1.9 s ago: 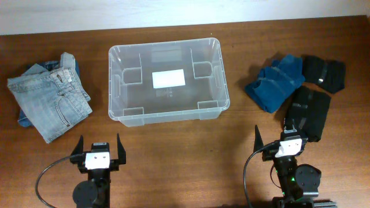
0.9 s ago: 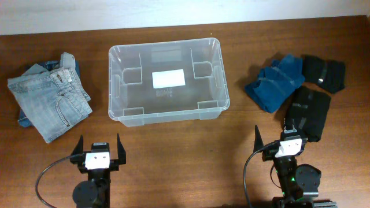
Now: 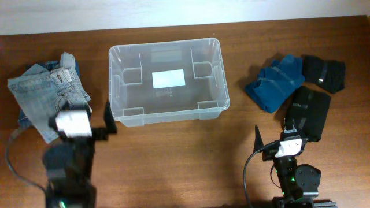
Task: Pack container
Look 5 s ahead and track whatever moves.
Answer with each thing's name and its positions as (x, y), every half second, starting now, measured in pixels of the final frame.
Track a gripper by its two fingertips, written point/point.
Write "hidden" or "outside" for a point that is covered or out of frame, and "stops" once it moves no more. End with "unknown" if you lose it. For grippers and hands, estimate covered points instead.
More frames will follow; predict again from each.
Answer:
light blue folded jeans: (51, 97) (51, 97) (51, 97) (51, 97) (51, 97) (52, 97) (54, 89) (65, 59) (145, 50) (145, 77) (148, 84)
robot's left gripper: (69, 100)/(106, 99) (112, 68)/(137, 71) (56, 93)/(79, 79) (39, 120)/(65, 103) (38, 111)/(64, 97) (60, 109)/(60, 109) (59, 95)/(59, 95) (49, 51)/(49, 51) (136, 52)/(137, 52) (138, 72)/(139, 72) (130, 73)/(148, 74)

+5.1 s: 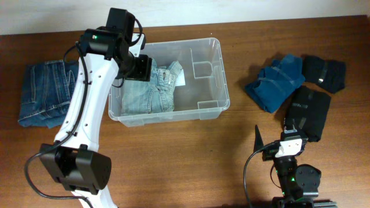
dark blue folded jeans: (51, 93) (51, 93) (51, 93) (51, 93) (51, 93) (51, 93) (57, 90) (67, 74) (111, 63) (136, 73) (150, 87)
robot's left gripper: (130, 73)/(149, 74) (106, 62)/(128, 63) (24, 78)/(56, 70) (38, 101)/(65, 95) (40, 105)/(65, 99) (52, 98)/(54, 98) (57, 96)/(57, 96) (53, 64)/(54, 64) (83, 37)/(83, 37) (132, 53)/(132, 53) (121, 58)/(144, 61)

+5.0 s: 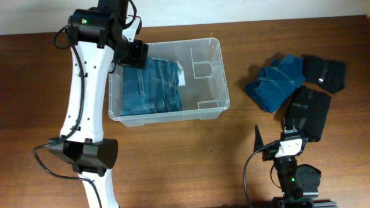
teal blue bundled garment: (276, 83) (276, 83) (276, 83) (276, 83) (276, 83) (276, 83) (276, 83) (275, 83) (275, 83) (273, 79) (270, 70)
robot's left gripper: (121, 58)/(144, 61) (132, 57)/(136, 58) (143, 78)/(145, 78) (139, 78)/(147, 79) (81, 42)/(115, 43) (73, 42)/(106, 41) stops
robot's right gripper: (257, 125)/(288, 120) (257, 125)/(288, 120) (257, 125)/(288, 120) (257, 125)/(288, 120) (258, 125)/(289, 120) (264, 123)/(296, 120) (269, 102)/(302, 100) (268, 73)/(292, 81) (272, 83)/(286, 98) (275, 90)/(275, 90) (279, 74)/(279, 74)

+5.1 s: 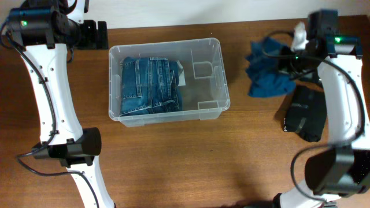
teal blue bundled garment: (270, 68) (212, 71) (200, 79) (197, 86) stops
large black bundled garment: (308, 113) (308, 113) (308, 113) (308, 113) (308, 113) (308, 113) (307, 113) (313, 88) (240, 54) (203, 78) (199, 83)
robot's right gripper: (275, 66)/(275, 66) (215, 66)/(215, 66) (194, 72)/(208, 72) (218, 66)/(234, 67) (315, 95)/(334, 104) (306, 112)/(323, 121) (312, 117)/(312, 117) (321, 87)/(321, 87) (242, 51)/(242, 51) (203, 73)/(203, 73) (189, 81)/(206, 79)

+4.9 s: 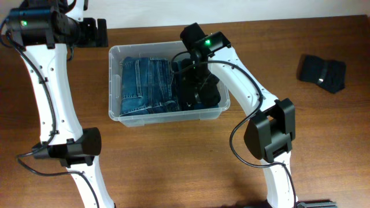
small black bundled garment: (324, 73) (324, 73) (324, 73) (324, 73) (324, 73) (324, 76) (307, 35) (201, 66) (195, 84) stops
robot's right gripper: (191, 82)/(205, 81) (222, 40)/(246, 41) (314, 34)/(338, 42) (314, 58)/(334, 66) (314, 73)/(321, 76) (319, 76)/(319, 76) (303, 35)/(303, 35) (208, 58)/(208, 58) (202, 83)/(202, 83) (201, 72)/(211, 49) (196, 35)/(218, 10)

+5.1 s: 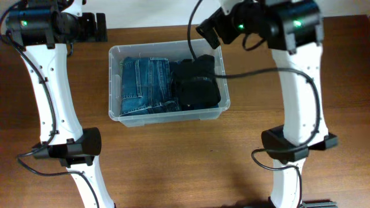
robot's left gripper: (72, 30)/(105, 29) (72, 30)/(105, 29) (72, 30)/(105, 29) (71, 29)/(105, 28) (71, 29)/(105, 28) (71, 29)/(105, 28) (71, 29)/(105, 28) (71, 29)/(105, 28) outside (85, 43)/(119, 47) (92, 106)/(125, 109)
robot's right gripper: (198, 30)/(223, 5) (213, 38)/(244, 15) (276, 52)/(330, 23) (269, 103)/(310, 90) (253, 125)/(286, 115) (253, 127)/(284, 119) stops

